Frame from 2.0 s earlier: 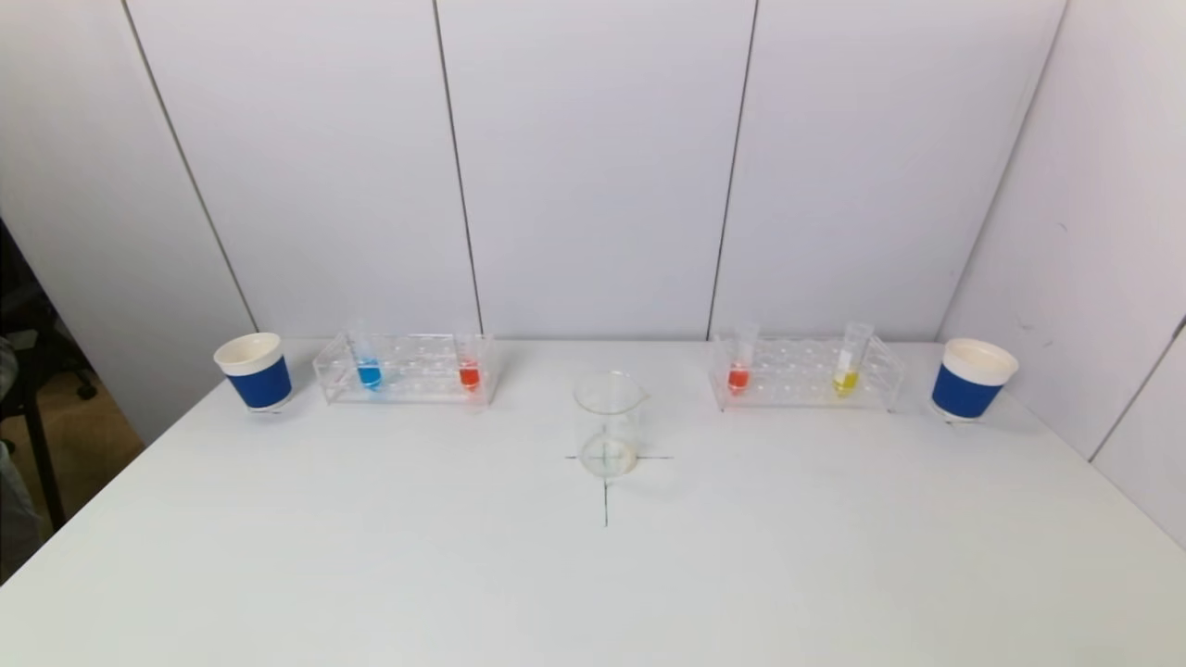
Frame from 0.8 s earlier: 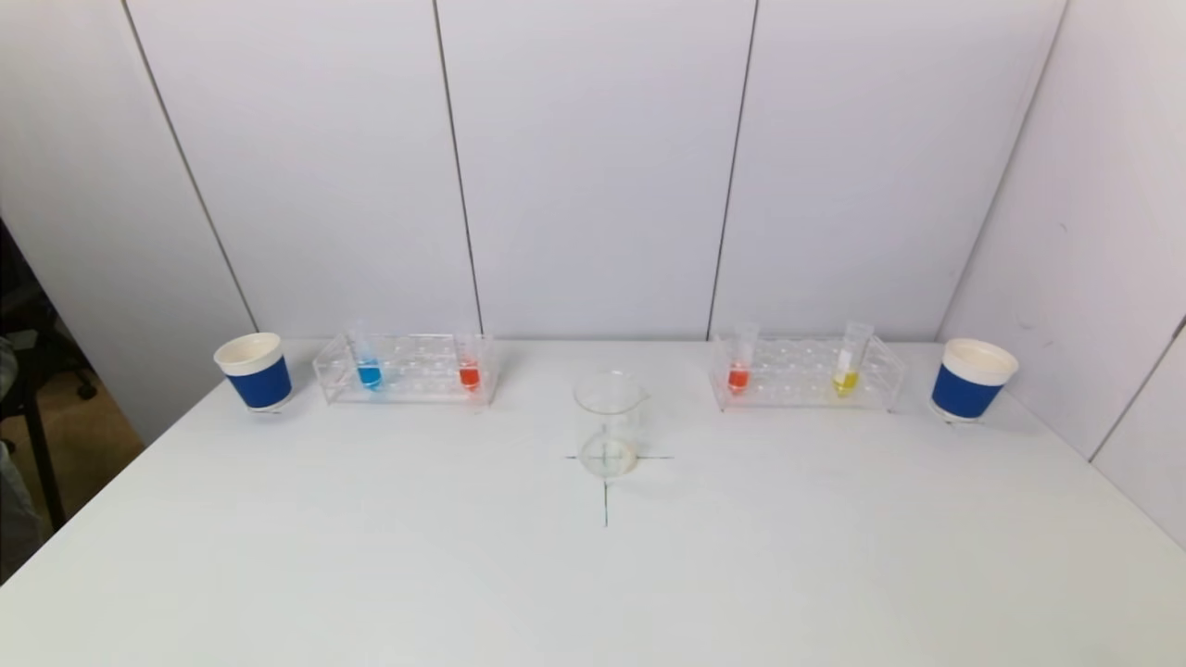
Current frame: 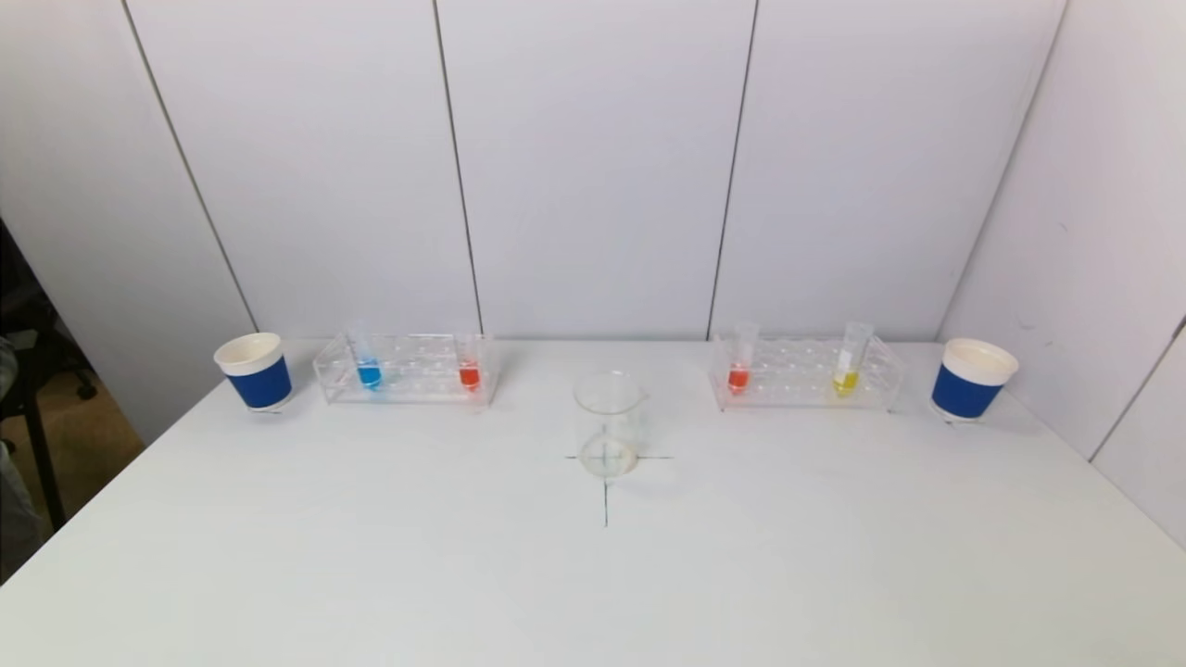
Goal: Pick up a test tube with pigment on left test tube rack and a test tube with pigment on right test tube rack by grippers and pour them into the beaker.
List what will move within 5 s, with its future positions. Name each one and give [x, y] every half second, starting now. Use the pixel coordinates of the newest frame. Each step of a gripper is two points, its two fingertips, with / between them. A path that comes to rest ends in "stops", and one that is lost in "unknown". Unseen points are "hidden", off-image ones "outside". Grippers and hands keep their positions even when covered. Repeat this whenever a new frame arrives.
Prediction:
robot's right gripper: outside outside outside outside [1074, 320]/outside [981, 332]/[1090, 334] [924, 337]/[1020, 339] [881, 364]/[966, 366] [864, 363]/[947, 366] [853, 356]/[932, 361] [845, 353]/[922, 357]

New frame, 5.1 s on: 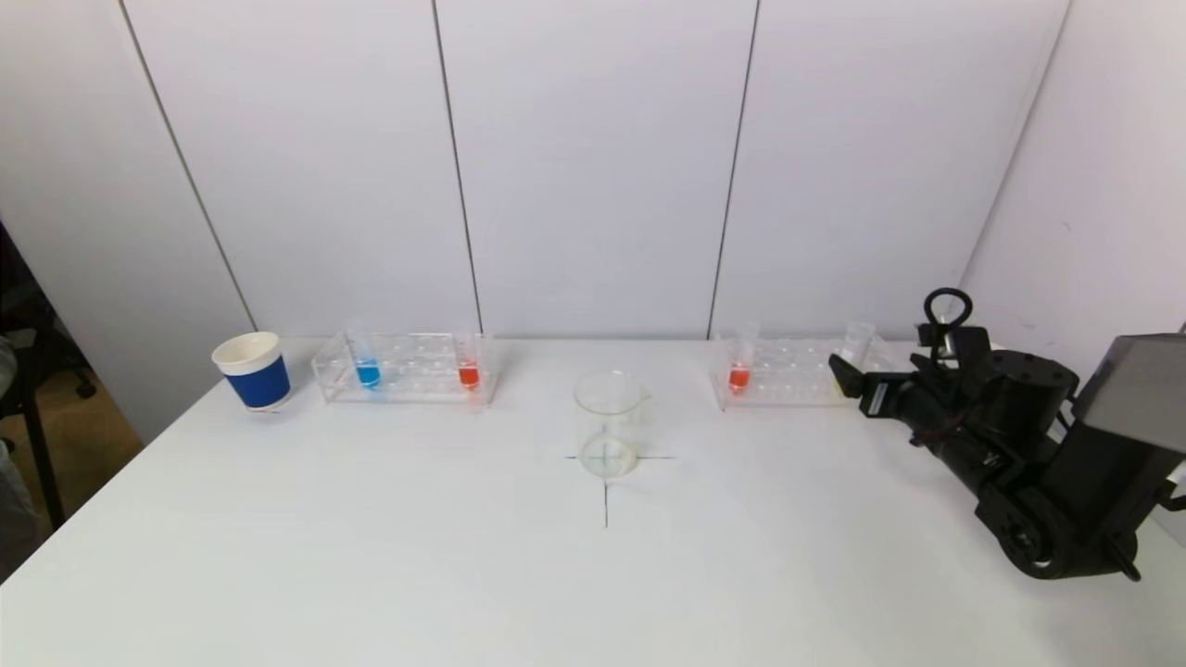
robot's right gripper: [844, 352]/[921, 356] [842, 343]/[917, 347] [839, 331]/[913, 336] [833, 329]/[906, 333] [830, 331]/[901, 335] [827, 324]/[898, 329] [827, 324]/[897, 328] [828, 327]/[899, 331] [828, 329]/[898, 334] [826, 331]/[897, 335] [842, 332]/[879, 334]

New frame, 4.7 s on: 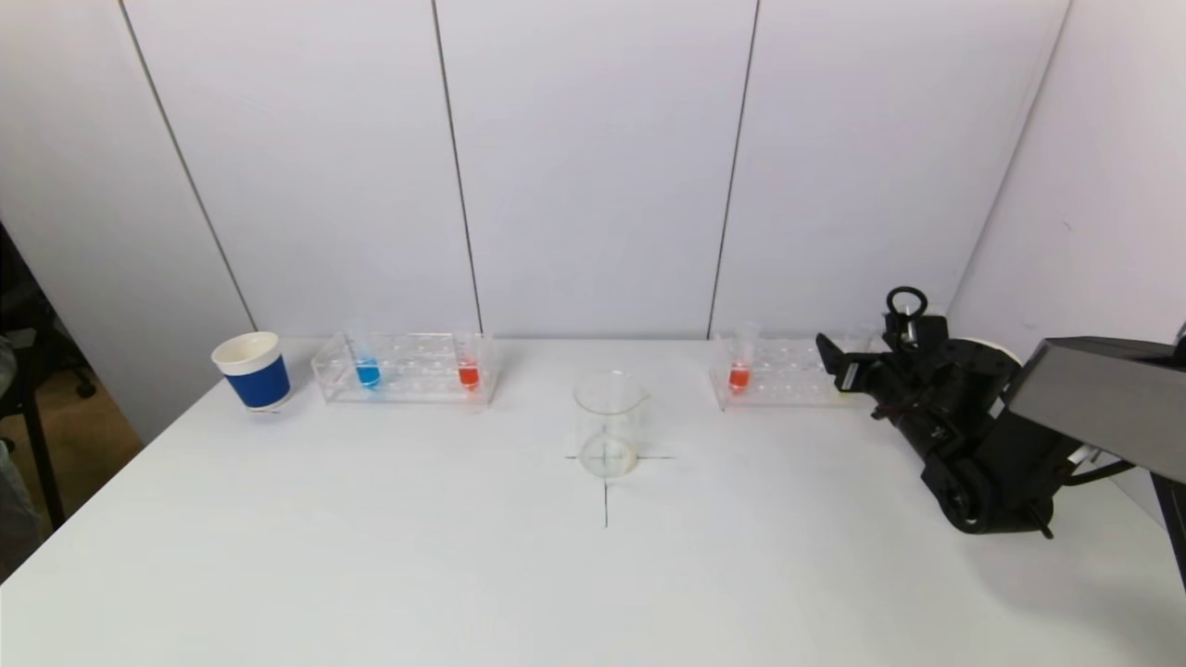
test tube with yellow pigment: [852, 359] [854, 359] [855, 358] [858, 352] [865, 336] [874, 318] [890, 291] [914, 241] [925, 169] [890, 126] [812, 126]
robot's right gripper: [830, 331]/[892, 334] [850, 333]/[868, 334] [851, 332]/[869, 333] [852, 325]/[871, 326] [857, 309]/[876, 310] [868, 290]/[888, 290] [883, 263]/[904, 263] [908, 211]/[931, 211] [922, 132]/[947, 130] [899, 53]/[927, 47] [811, 62]/[835, 49]

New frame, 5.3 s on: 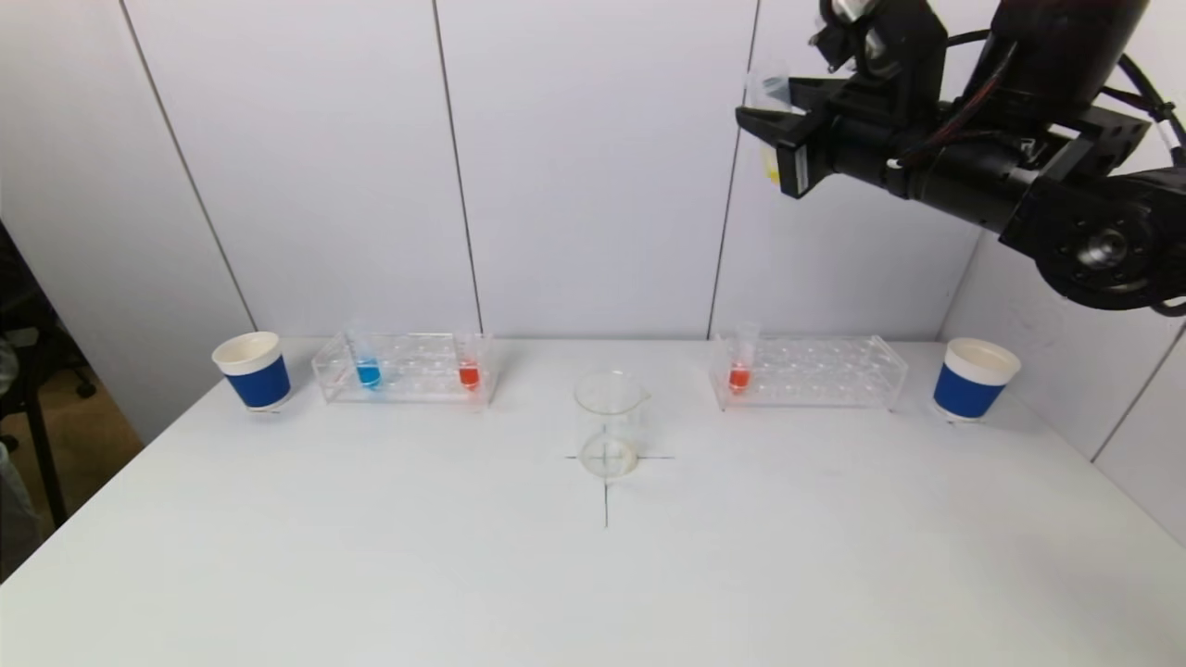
test tube with yellow pigment: [771, 126] [720, 178] [691, 217] [673, 245] [662, 269] [651, 294] [647, 311] [648, 320] [651, 326] stops
robot's right gripper: [753, 96]/[775, 79] [694, 165]/[710, 144] [665, 207]/[676, 185] [637, 241]/[645, 218] [626, 270]/[634, 249] [624, 293]/[630, 272] [620, 305]/[626, 284] [626, 317]/[630, 296] [629, 325]/[632, 304] stops

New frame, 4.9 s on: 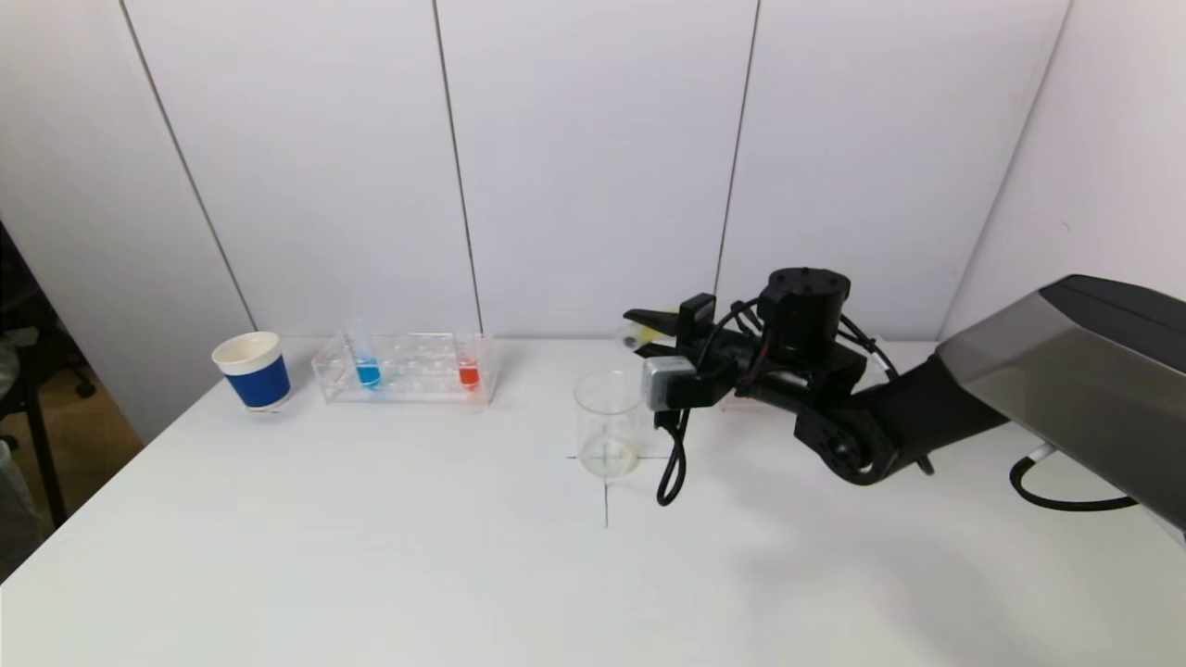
test tube with yellow pigment: [652, 332] [650, 332] [647, 330] [642, 329] [642, 332] [643, 335] [641, 339] [640, 336] [632, 306] [630, 297] [659, 278]
robot's right gripper: [629, 329]/[631, 309] [628, 329]/[629, 309] [628, 326]/[628, 307] [624, 326]/[623, 307] [622, 330]/[620, 312] [624, 334]/[621, 316] [621, 338]/[616, 321] [619, 338]/[613, 321] [605, 309]/[608, 287] [613, 279]/[629, 260] [631, 255]/[653, 245]

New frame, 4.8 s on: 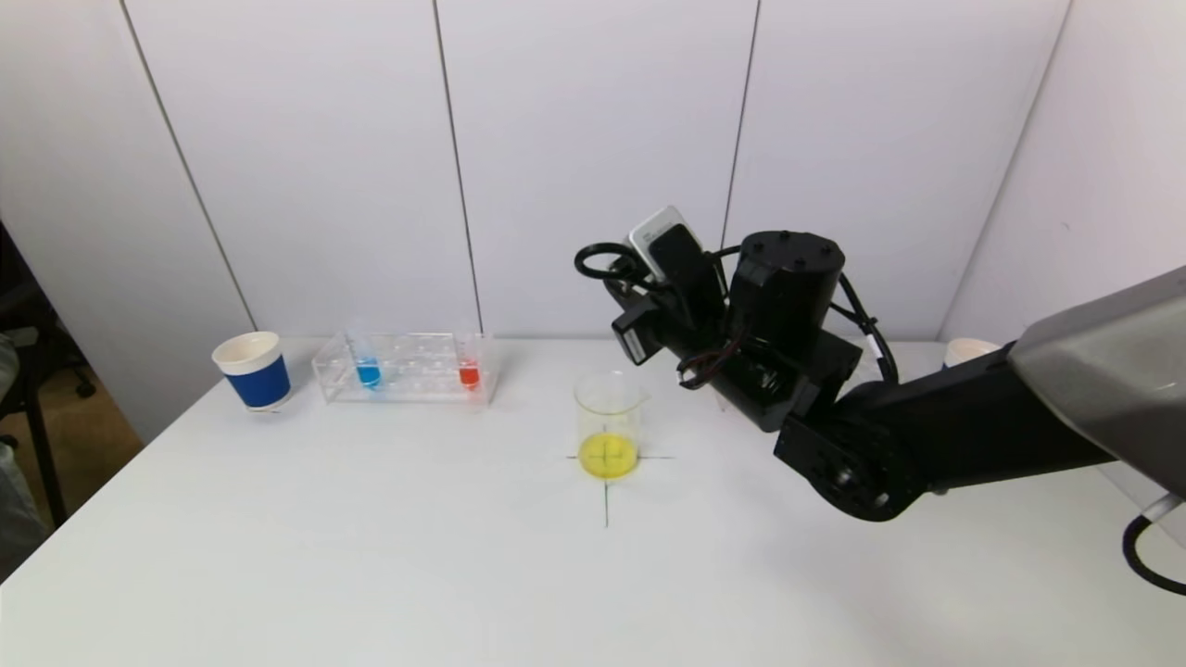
test tube with yellow pigment: [634, 293] [703, 253] [854, 180] [989, 167] [1072, 200] [1098, 232] [1061, 264] [1025, 296] [1009, 312] [993, 327] [983, 343]
robot's right gripper: [616, 270]/[637, 256] [681, 216]/[705, 210] [832, 144]/[860, 141] [979, 128]/[1008, 128] [1073, 160]/[1103, 162] [1093, 194]/[1122, 197] [1057, 225]/[1083, 227] [1022, 258]/[1046, 261] [1002, 279]/[1024, 282] [993, 290]/[1015, 293] [985, 309]/[1006, 312]

